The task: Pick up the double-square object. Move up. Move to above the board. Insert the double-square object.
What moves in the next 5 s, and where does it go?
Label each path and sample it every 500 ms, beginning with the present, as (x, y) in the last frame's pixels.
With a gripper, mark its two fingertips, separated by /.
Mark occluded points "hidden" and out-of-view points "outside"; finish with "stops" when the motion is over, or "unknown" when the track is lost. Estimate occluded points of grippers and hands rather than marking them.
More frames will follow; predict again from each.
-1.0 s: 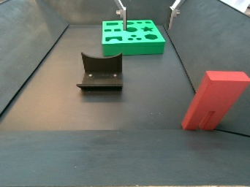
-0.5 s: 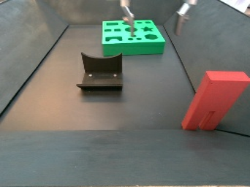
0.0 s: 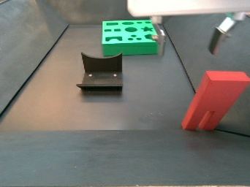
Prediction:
red double-square peg: (214, 100) (214, 100) (215, 100) (216, 100) (216, 100) (216, 100) (219, 94) (224, 76) (231, 52) (238, 28) (231, 14)
gripper: (162, 53)/(207, 51) (190, 71)/(242, 71) (202, 79)/outside (198, 86)/(247, 86) (211, 88)/(233, 88) (212, 87)/(234, 88) (214, 83)/(237, 84) (225, 63)/outside (233, 29)/outside outside outside

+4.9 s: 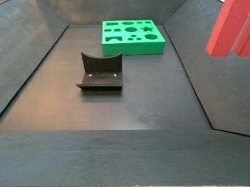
red double-square peg: (239, 16) (197, 8) (174, 5) hidden hidden hidden hidden (112, 2) (111, 4) (112, 5) (113, 8)

